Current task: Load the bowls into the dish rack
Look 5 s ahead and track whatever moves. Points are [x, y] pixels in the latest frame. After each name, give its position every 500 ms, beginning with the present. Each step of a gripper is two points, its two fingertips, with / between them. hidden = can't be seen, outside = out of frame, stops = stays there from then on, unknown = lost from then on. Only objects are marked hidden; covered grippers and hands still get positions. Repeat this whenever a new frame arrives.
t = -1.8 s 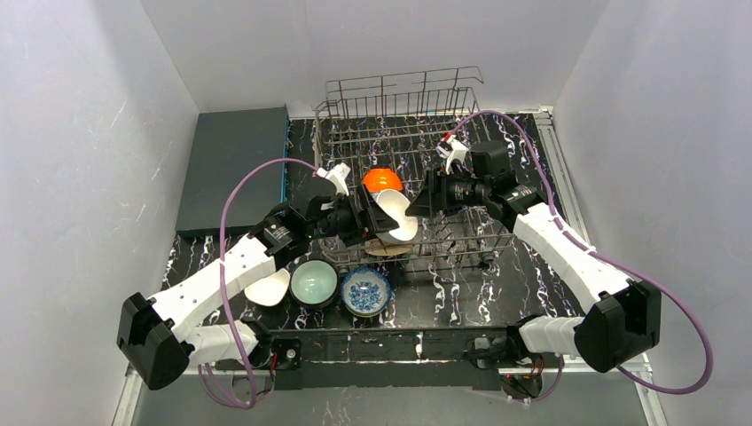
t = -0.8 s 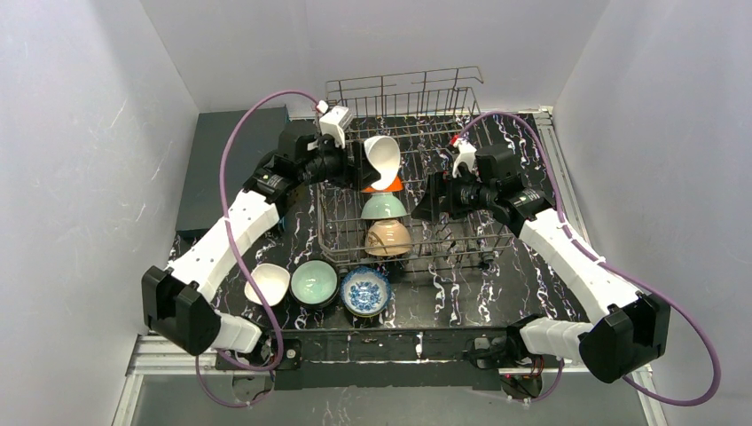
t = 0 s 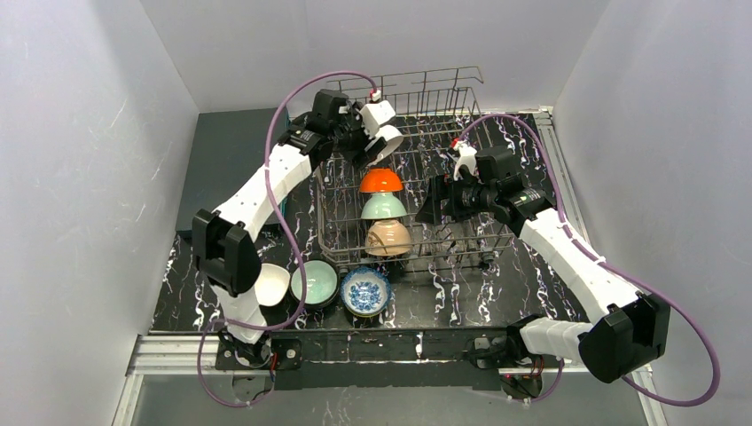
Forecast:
robot's left gripper: [362, 136]/[375, 157] [359, 127]/[369, 149] [360, 131]/[365, 155] [362, 134]/[366, 157] [364, 137]/[367, 160] [364, 141]/[365, 164] [355, 132]/[357, 165] [339, 122]/[350, 158] [310, 154]/[344, 176] [313, 235]/[343, 233] [319, 240]/[327, 238]
robot's right gripper: [417, 217]/[441, 211] [417, 217]/[441, 212] [418, 219]/[442, 214] [419, 222]/[443, 216] [420, 221]/[444, 216] [420, 221]/[444, 216] [420, 220]/[444, 214] [420, 214]/[445, 208] [436, 196]/[463, 194] [472, 184]/[504, 188] [484, 208]/[517, 213]

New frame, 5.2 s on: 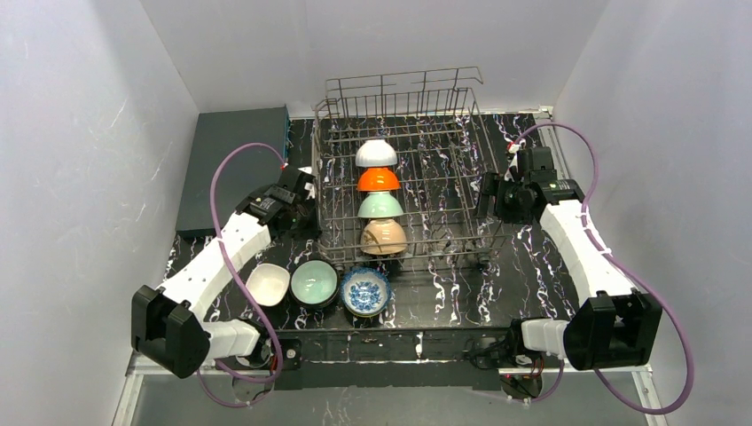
blue and white patterned bowl: [365, 291] [365, 291] [365, 291] [365, 291] [365, 291] [365, 291] [367, 291] [368, 289] [368, 279] [375, 256] [388, 222]
wire dish rack: [405, 169] [393, 168] [391, 168] stops
orange bowl: [378, 180] [366, 173] stops
mint green bowl: [380, 206] [363, 198] stops
tan bowl: [383, 237] [361, 228] [359, 228] [358, 228] stops
robot's left gripper: [314, 236]/[319, 235] [294, 220]/[298, 220] [269, 204]/[299, 202] [286, 244]/[315, 238] [315, 286]/[336, 276] [329, 291]/[346, 285] [338, 291]/[345, 289] [344, 289]/[345, 289] [343, 275]/[345, 275] [355, 246]/[356, 247] [368, 203]/[370, 204]
robot's right gripper: [474, 215]/[502, 219] [470, 222]/[481, 224] [456, 214]/[481, 219] [455, 209]/[479, 214] [455, 211]/[480, 216] [456, 212]/[480, 216] [456, 212]/[480, 216] [456, 212]/[480, 216] [456, 210]/[480, 215] [450, 193]/[471, 195] [440, 191]/[456, 189]

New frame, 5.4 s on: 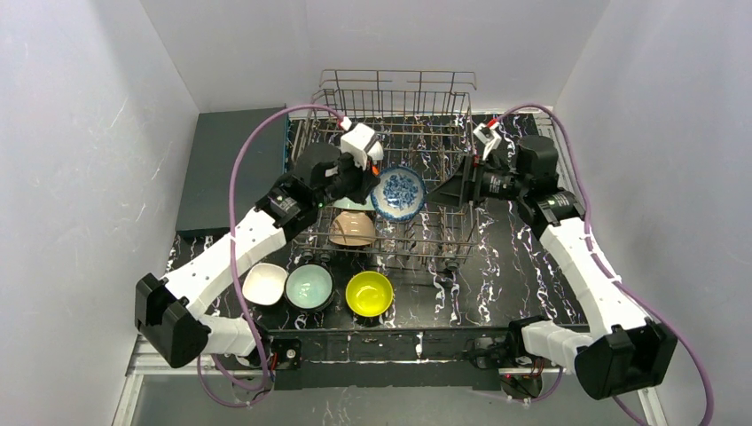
blue and white patterned bowl: [398, 194] [391, 212] [385, 215] [392, 210] [401, 205] [407, 200] [411, 196] [404, 208] [393, 223] [388, 221] [387, 222]
robot's left gripper: [378, 178]/[380, 179] [372, 185]/[373, 186] [367, 194]/[369, 195] [372, 185]/[373, 187] [357, 173]/[374, 190] [362, 172]/[388, 190] [385, 208]/[402, 212] [387, 209]/[389, 209] [373, 218]/[375, 218] stops
robot's right gripper: [424, 197]/[436, 194] [410, 204]/[422, 201] [390, 212]/[400, 207] [386, 215]/[388, 214] [393, 208]/[397, 206] [411, 201]/[417, 199] [412, 197]/[418, 194] [406, 203]/[423, 196] [394, 203]/[413, 198] [390, 209]/[402, 207] [392, 214]/[400, 213]

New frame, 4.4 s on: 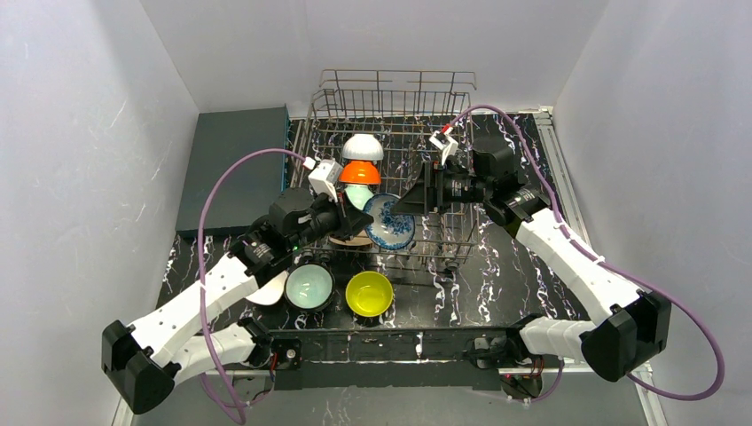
blue and white patterned bowl: [389, 221] [387, 222] [385, 222] [404, 210] [422, 198] [437, 206] [452, 208] [457, 208] [456, 207] [455, 206] [443, 203]
robot's left gripper: [371, 216]/[373, 217] [369, 217]/[370, 217] [366, 215]/[370, 216] [357, 210]/[375, 216] [355, 214]/[370, 220] [352, 222]/[367, 227] [351, 223]/[369, 229] [400, 196]/[422, 195] [426, 202]/[448, 199] [435, 206]/[445, 206] [426, 203]/[428, 203]
robot's right gripper: [391, 208]/[402, 206] [391, 214]/[401, 212] [391, 213]/[401, 211] [404, 199]/[421, 194] [420, 196]/[437, 182] [442, 180]/[442, 180] [443, 183]/[443, 183] [456, 172]/[473, 163] [497, 162]/[520, 158] [490, 166]/[514, 162] [483, 169]/[509, 164]

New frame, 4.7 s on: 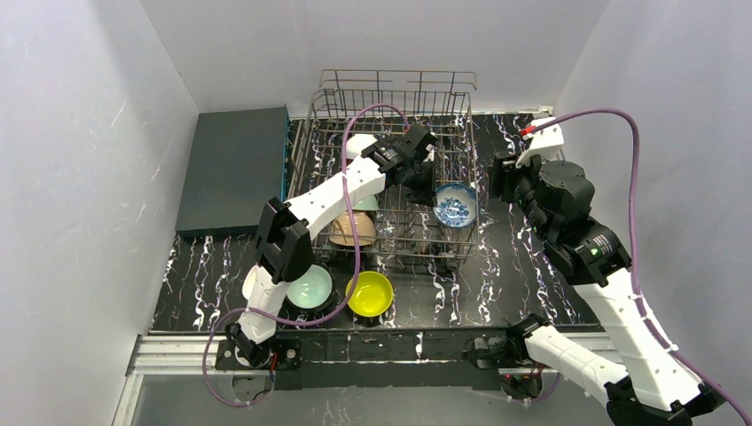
blue and white patterned bowl: [455, 206] [432, 201] [409, 197] [390, 193] [390, 192] [407, 204] [429, 197] [429, 195] [427, 207] [426, 215] [426, 220]
robot's left gripper: [433, 205]/[436, 205] [403, 194]/[405, 194] [370, 179]/[372, 179] [374, 186]/[376, 186] [373, 185]/[374, 186] [366, 182]/[380, 183] [364, 193]/[377, 195] [362, 203]/[376, 205] [359, 211]/[373, 212] stops
robot's right gripper: [490, 166]/[513, 162] [459, 177]/[491, 168] [412, 190]/[434, 181] [395, 191]/[406, 184] [395, 191]/[404, 186] [406, 203]/[421, 193] [425, 200]/[442, 182] [429, 210]/[438, 185] [428, 224]/[432, 198] [427, 229]/[429, 204] [429, 234]/[430, 209]

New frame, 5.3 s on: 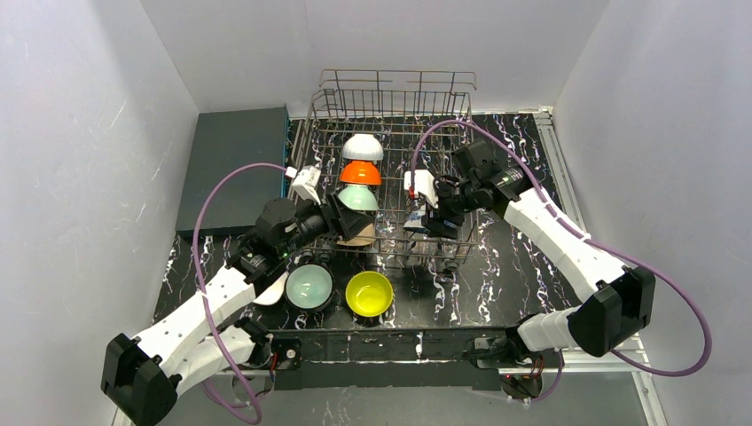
robot's left gripper: [358, 216]/[372, 217] [358, 217]/[371, 218] [358, 217]/[372, 218] [359, 218]/[373, 219] [362, 220]/[376, 221] [363, 220]/[376, 221] [361, 217]/[374, 219] [359, 218]/[373, 220] [356, 220]/[371, 222] [352, 227]/[368, 232] [374, 261]/[385, 277]
robot's right gripper: [427, 234]/[428, 209] [425, 236]/[426, 211] [423, 237]/[424, 212] [423, 237]/[424, 213] [423, 237]/[425, 213] [421, 236]/[422, 213] [419, 234]/[421, 210] [424, 236]/[428, 204] [415, 230]/[422, 195] [407, 212]/[425, 180] [411, 195]/[438, 178]

